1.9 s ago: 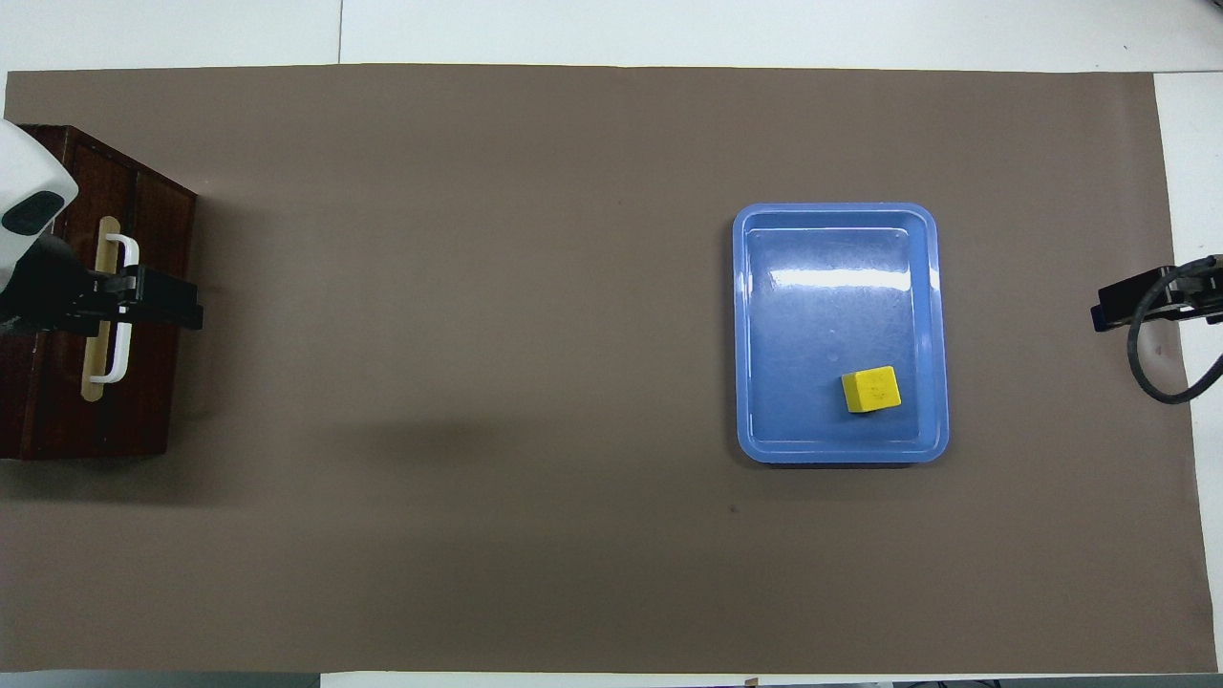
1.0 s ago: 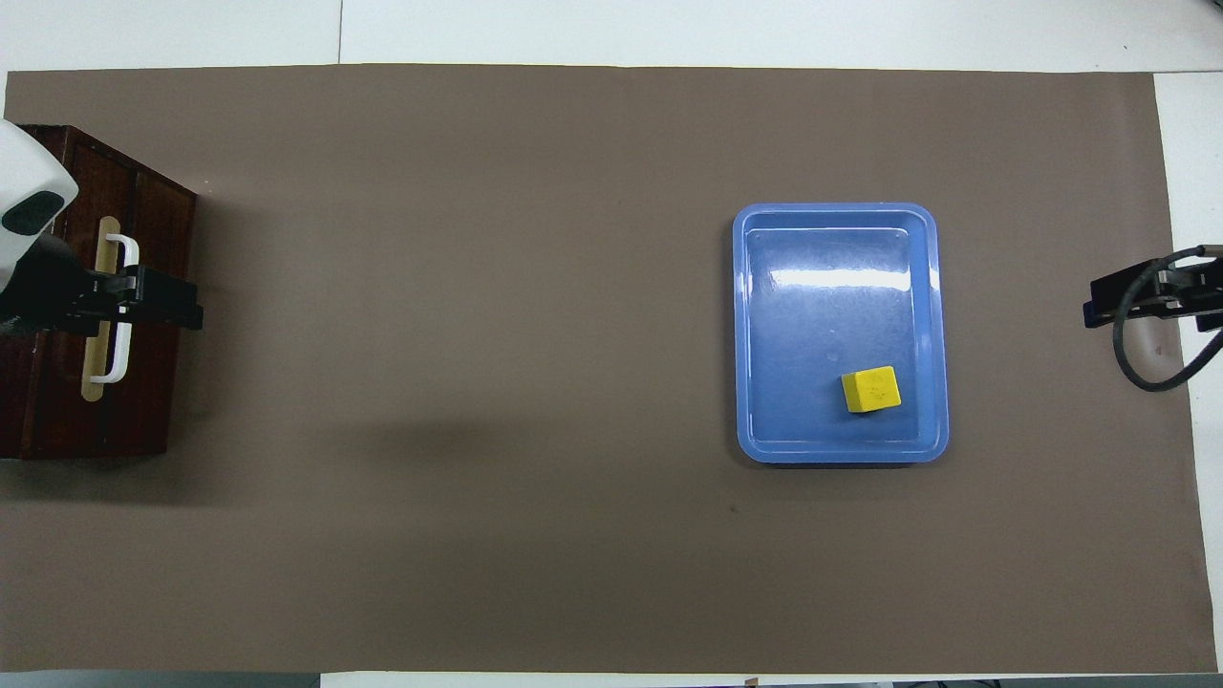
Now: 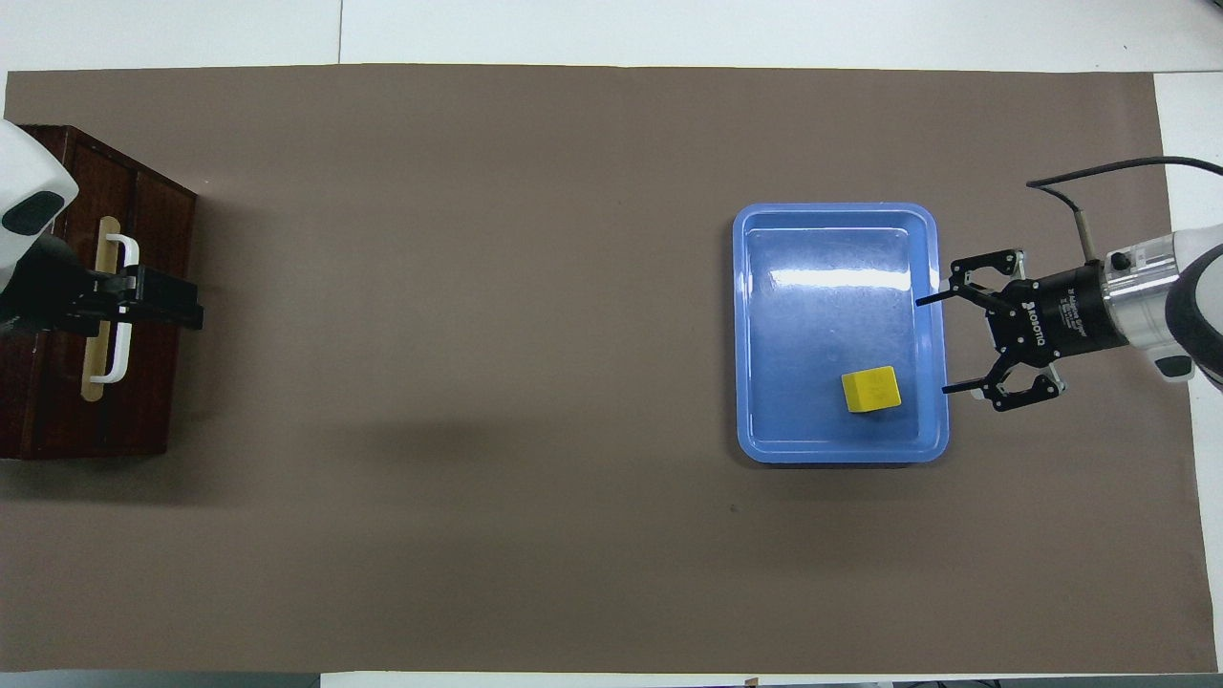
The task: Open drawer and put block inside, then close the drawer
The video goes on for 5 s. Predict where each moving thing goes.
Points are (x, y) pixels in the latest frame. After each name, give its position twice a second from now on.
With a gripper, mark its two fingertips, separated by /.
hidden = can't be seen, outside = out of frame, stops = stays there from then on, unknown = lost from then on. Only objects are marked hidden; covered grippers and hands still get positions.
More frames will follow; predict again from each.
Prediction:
yellow block: (871, 390) (871, 390) (871, 390) (871, 390) (871, 390) (871, 390) (871, 389) (871, 375) (877, 338) (851, 300) (816, 277)
robot's left gripper: (195, 314)/(98, 321) (195, 314)/(98, 321) (195, 314)/(98, 321) (195, 314)/(98, 321) (195, 314)/(98, 321) (195, 314)/(98, 321) (195, 314)/(98, 321) (204, 309)/(102, 310) (222, 303)/(120, 294) (205, 286)/(109, 277) (209, 295)/(118, 286)
robot's right gripper: (943, 384)/(918, 305) (911, 405)/(894, 331) (896, 411)/(873, 343) (894, 404)/(872, 338) (892, 408)/(870, 343) (890, 416)/(867, 350) (882, 409)/(865, 360) (878, 403)/(865, 365) (885, 370)/(874, 330) (862, 317)/(850, 271) (824, 298)/(812, 246)

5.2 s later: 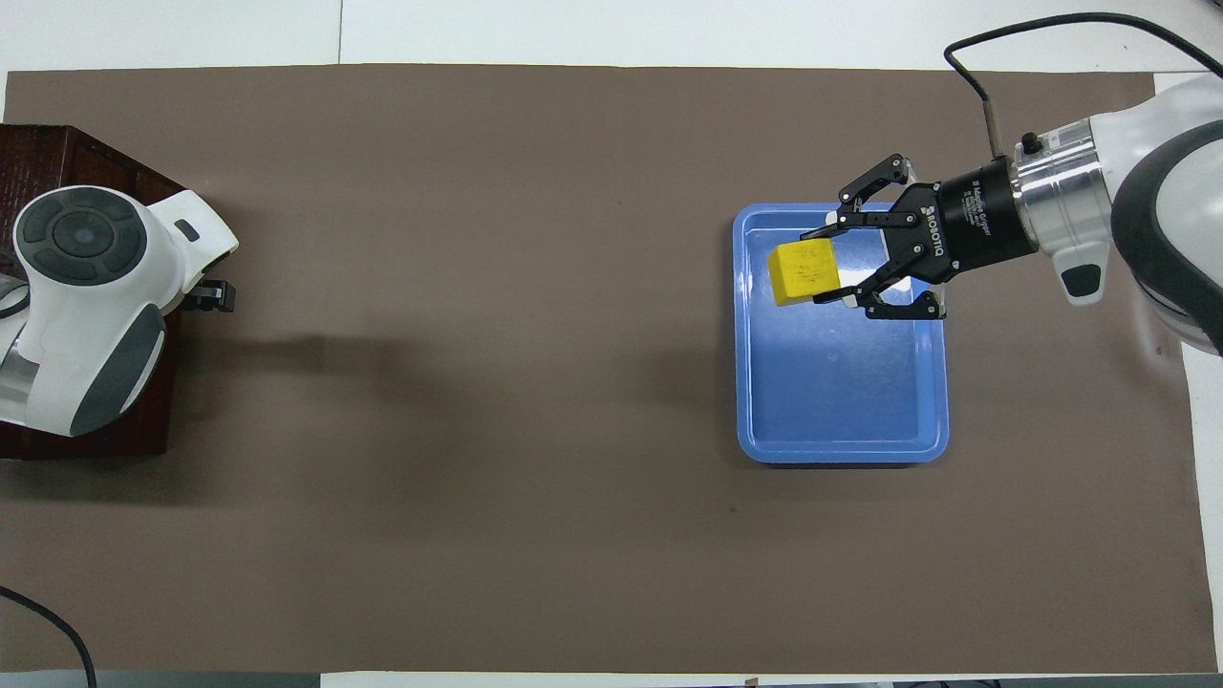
yellow block: (804, 271) (798, 270) (791, 271) (791, 271) (790, 270) (787, 267) (785, 266) (783, 265) (691, 260) (591, 263) (540, 264)
wooden drawer with white handle: (31, 294) (31, 294) (31, 294) (34, 294) (72, 295) (108, 296) (134, 296) stops
robot's left gripper: (206, 296)/(115, 287) (212, 304)/(123, 294) (213, 307)/(125, 296) (218, 308)/(131, 294) (261, 308)/(177, 289) (301, 313)/(221, 288) (321, 317)/(244, 289) (343, 292)/(255, 279) (439, 252)/(370, 308) (461, 241)/(449, 327) (465, 217)/(465, 303)
robot's right gripper: (815, 296)/(803, 243) (809, 295)/(797, 242) (804, 297)/(792, 244) (804, 296)/(793, 243) (804, 295)/(793, 243) (798, 291)/(788, 237) (797, 291)/(787, 237) (797, 291)/(786, 238) (694, 285)/(690, 232) (592, 296)/(593, 243) (542, 296)/(546, 245)

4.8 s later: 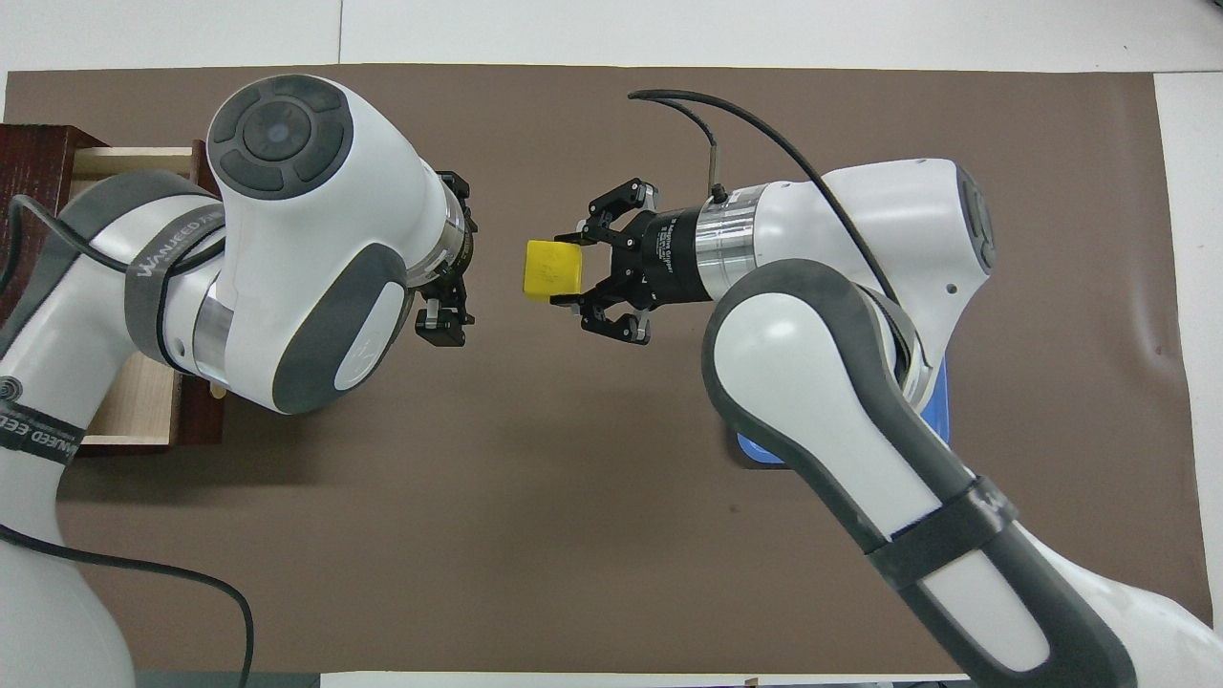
yellow block: (552, 269) (521, 257) (500, 261) stops
robot's left gripper: (468, 227)/(466, 312) (464, 207)/(465, 294) (470, 209)/(470, 295) (492, 204)/(491, 289) (476, 208)/(472, 292) (483, 216)/(477, 302) (491, 216)/(485, 299) (486, 214)/(480, 294) (482, 215)/(476, 291) (482, 230)/(478, 281) (483, 230)/(479, 281)
robot's right gripper: (560, 297)/(563, 244) (524, 285)/(528, 234) (502, 290)/(505, 238) stops

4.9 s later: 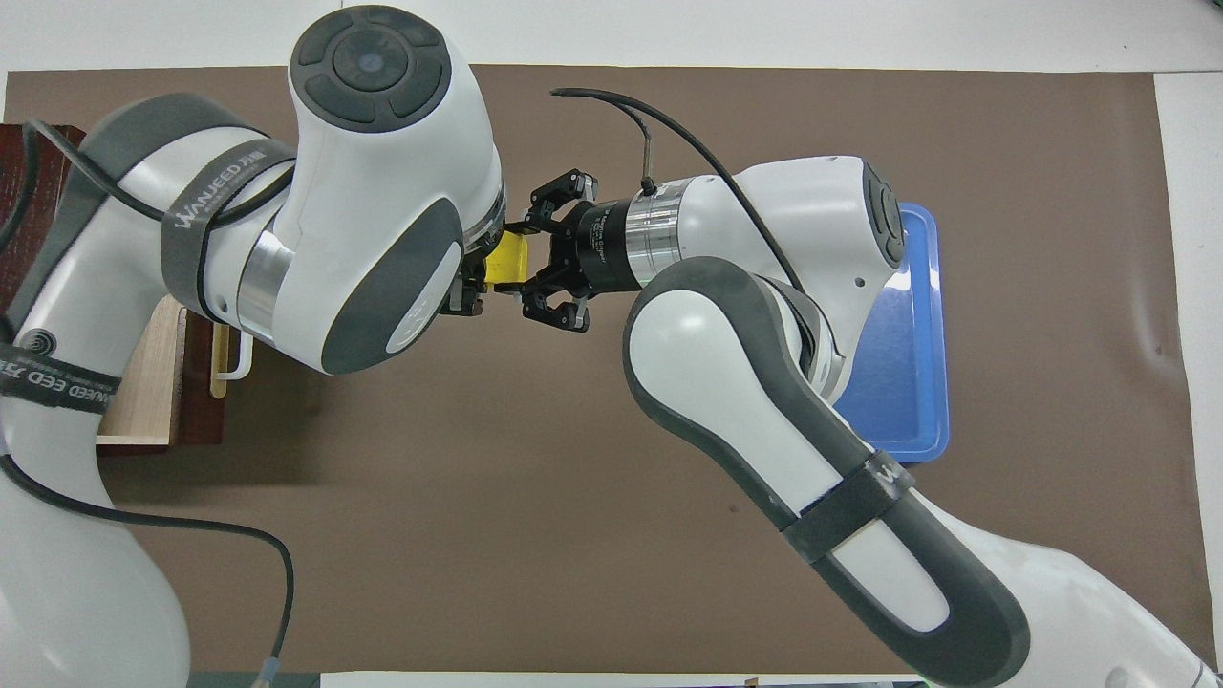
yellow block: (501, 260) (501, 258) (491, 255) (353, 232) (180, 220) (118, 234) (134, 265) (146, 281) (152, 290) (157, 299) (161, 305)
robot's left gripper: (482, 230)/(478, 281) (482, 228)/(479, 279) (475, 225)/(471, 276) (358, 205)/(348, 254) (168, 187)/(145, 233) (97, 199)/(80, 244) (123, 236)/(109, 281) (139, 255)/(127, 299) (141, 260)/(134, 305) (148, 275)/(142, 320) (158, 282)/(152, 326)
robot's right gripper: (501, 285)/(504, 233) (500, 309)/(505, 220) (634, 238)/(646, 151) (831, 239)/(831, 151) (975, 290)/(923, 214) (1169, 306)/(1066, 291) outside/(1122, 334) (1216, 339)/(1107, 348) (1221, 334)/(1114, 339) (1218, 332)/(1111, 338) (1221, 324)/(1114, 330)

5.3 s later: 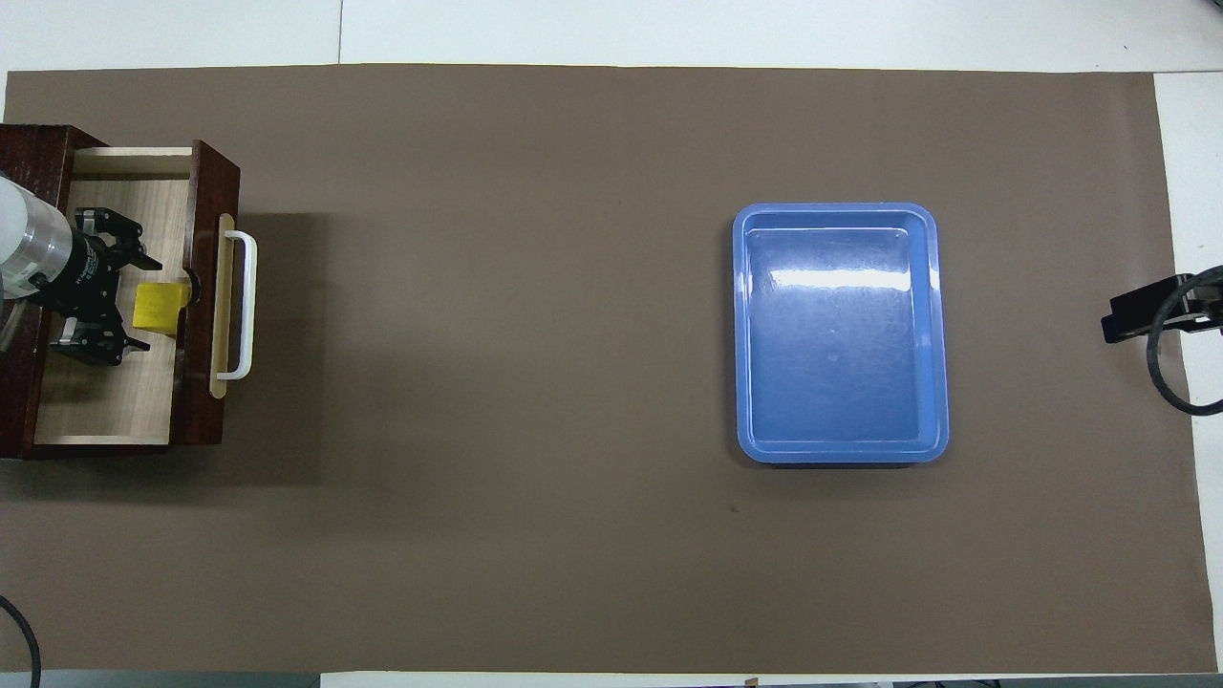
wooden drawer with white handle: (134, 296) (134, 296) (134, 296) (134, 296) (132, 297) (110, 298) (56, 296) (31, 294) stops
robot's left gripper: (154, 267)/(144, 336) (168, 228)/(161, 311) (246, 241)/(236, 323) (240, 252)/(226, 331) (224, 251)/(210, 329) (211, 255)/(195, 333) (134, 255)/(113, 332) (100, 259)/(77, 336) (101, 251)/(76, 330) (145, 237)/(81, 309) (162, 289)/(63, 313)

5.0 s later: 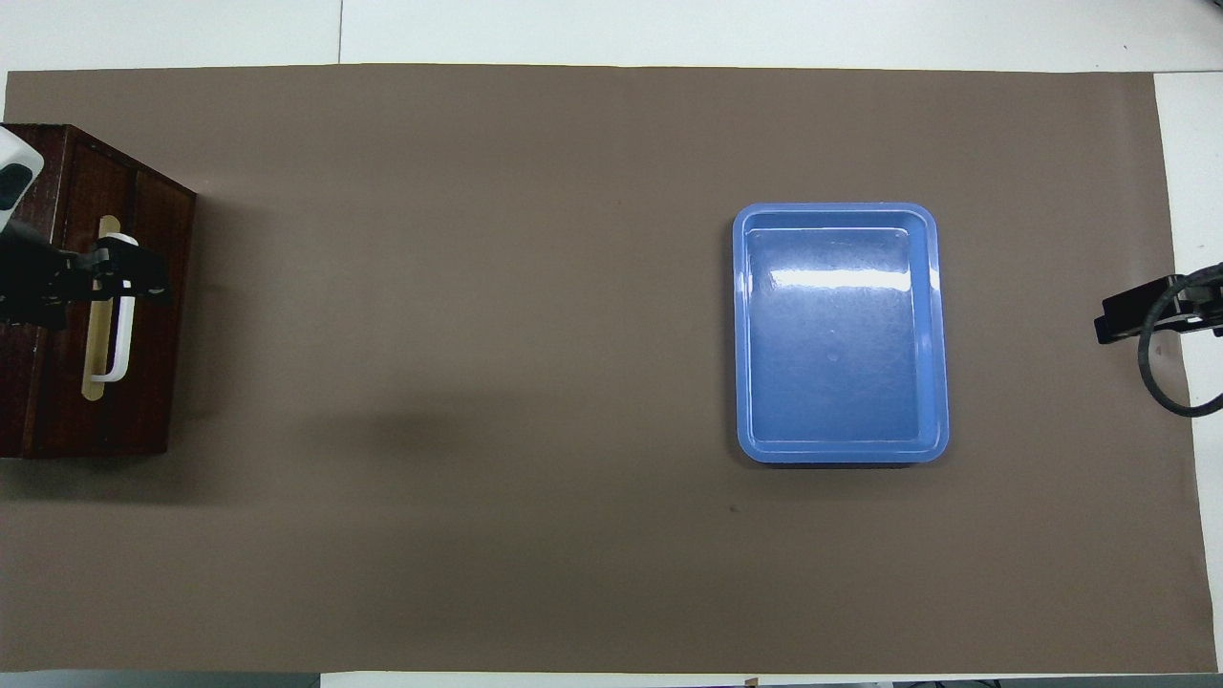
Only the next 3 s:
robot's left gripper: (162, 289)/(64, 313) (225, 290)/(129, 307) (210, 297)/(114, 316) (197, 310)/(97, 327) (196, 316)/(95, 331) (197, 326)/(96, 327) unknown

